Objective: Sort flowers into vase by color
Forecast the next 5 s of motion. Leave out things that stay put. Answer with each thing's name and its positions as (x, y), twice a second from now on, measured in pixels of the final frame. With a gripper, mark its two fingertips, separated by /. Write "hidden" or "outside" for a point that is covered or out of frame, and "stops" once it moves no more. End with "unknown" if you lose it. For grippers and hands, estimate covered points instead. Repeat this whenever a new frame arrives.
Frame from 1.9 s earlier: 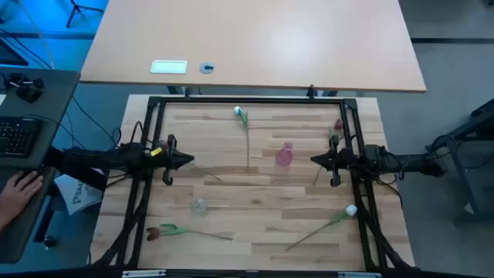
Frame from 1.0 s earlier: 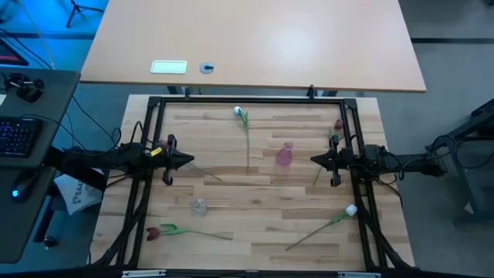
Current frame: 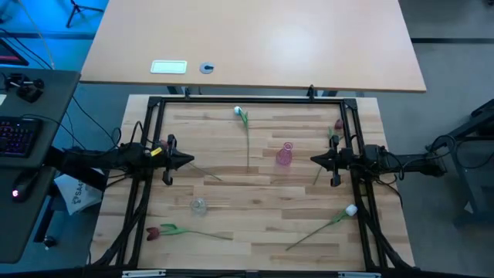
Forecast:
robot's left gripper: (194, 158)/(194, 158) (190, 151)/(190, 151) (203, 126)/(203, 126) (246, 120)/(247, 121) (246, 125)/(251, 127) (242, 120)/(248, 122) (252, 117)/(259, 119) (252, 119)/(257, 121) (237, 123)/(244, 125) (243, 125)/(249, 126) (243, 126)/(249, 127)

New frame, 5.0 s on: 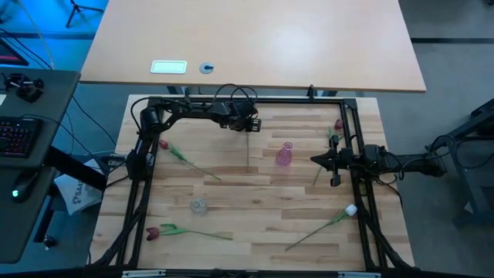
white tulip: (246, 135) (242, 120) (225, 126) (206, 140) (182, 160) (180, 163) (184, 168) (188, 172) (189, 178) (183, 187) (182, 188)
robot's left gripper: (243, 126)/(249, 127) (247, 108)/(247, 108) (231, 112)/(231, 112) (209, 137)/(209, 137) (184, 165)/(184, 165) (182, 167)/(182, 167) (190, 169)/(190, 169) (194, 175)/(194, 176) (192, 184)/(189, 187) (189, 192)/(179, 199) (192, 189)/(183, 194)

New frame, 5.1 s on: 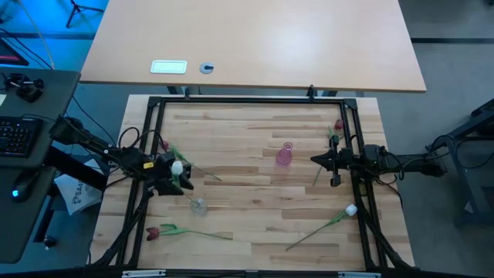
robot's left gripper: (193, 190)/(184, 194) (195, 187)/(181, 195) (190, 184)/(167, 197) (191, 167)/(171, 185) (198, 145)/(184, 164) (224, 135)/(227, 144) (232, 135)/(240, 138) (243, 114)/(245, 119) (228, 88)/(225, 97) (226, 99)/(218, 110) (227, 100)/(219, 110)
robot's right gripper: (310, 159)/(310, 159) (310, 159)/(310, 159) (310, 159)/(310, 159) (310, 159)/(310, 159) (310, 159)/(310, 159) (310, 159)/(310, 159) (310, 157)/(310, 157) (330, 139)/(330, 139) (325, 114)/(325, 114) (289, 167)/(289, 167) (299, 194)/(299, 194)

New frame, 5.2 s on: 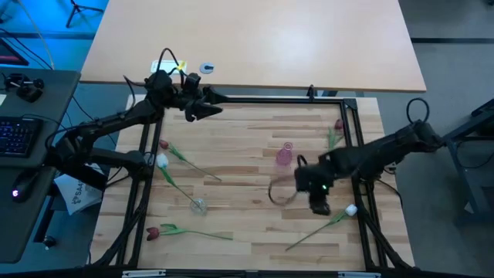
white tulip: (325, 226) (325, 226) (325, 227) (326, 229) (324, 227) (323, 223) (302, 175) (262, 124) (243, 114) (241, 121) (239, 129)
robot's left gripper: (230, 100)/(223, 110) (237, 105)/(233, 117) (238, 107)/(234, 119) (238, 109)/(233, 117) (238, 108)/(234, 114) (225, 122)/(222, 124) (208, 113)/(208, 113) (210, 95)/(210, 95) (219, 86)/(219, 88) (219, 98)/(220, 112) (238, 114)/(233, 122)
robot's right gripper: (311, 209)/(310, 204) (333, 231)/(327, 218) (329, 231)/(325, 221) (326, 227)/(326, 226) (327, 227)/(327, 227) (324, 219)/(324, 219) (284, 164)/(284, 164) (247, 118)/(247, 118) (246, 112)/(246, 112) (240, 117)/(240, 117) (237, 132)/(237, 132)

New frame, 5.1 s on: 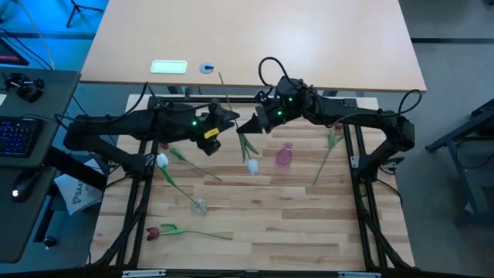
white tulip: (239, 130) (239, 133) (239, 136) (239, 139) (226, 143) (202, 150) (183, 162) (186, 192) (193, 198) (194, 197) (197, 194)
robot's left gripper: (238, 115)/(233, 122) (242, 119)/(237, 128) (241, 118)/(239, 122) (240, 126)/(239, 126) (228, 120)/(228, 120) (191, 112)/(191, 112) (184, 177)/(184, 177) (191, 212)/(191, 212) (198, 213)/(198, 213) (201, 194)/(201, 194) (201, 194)/(201, 194)
robot's right gripper: (237, 132)/(238, 132) (238, 134)/(238, 134) (239, 136)/(239, 137) (239, 136)/(239, 137) (244, 125)/(242, 125) (256, 101)/(253, 98) (251, 114)/(251, 111) (255, 143)/(255, 137) (253, 146)/(254, 139) (250, 138)/(253, 130) (250, 138)/(253, 130)

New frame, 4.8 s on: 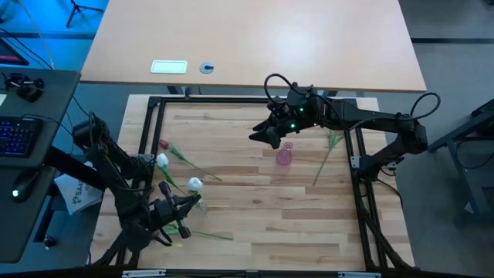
white tulip: (197, 196) (198, 193) (201, 195) (206, 197) stops
robot's left gripper: (200, 196)/(200, 196) (201, 193)/(201, 193) (204, 201)/(205, 204) (196, 194)/(199, 207) (186, 150)/(190, 166) (193, 99)/(196, 109) (198, 110)/(206, 114) (187, 120)/(193, 128) (181, 144)/(182, 153) (183, 150)/(182, 160) (187, 153)/(184, 163)
robot's right gripper: (250, 138)/(253, 130) (250, 138)/(253, 130) (250, 137)/(253, 130) (250, 137)/(253, 130) (250, 137)/(253, 129) (250, 137)/(253, 129) (257, 144)/(260, 134) (258, 139)/(264, 130) (258, 134)/(265, 125) stops

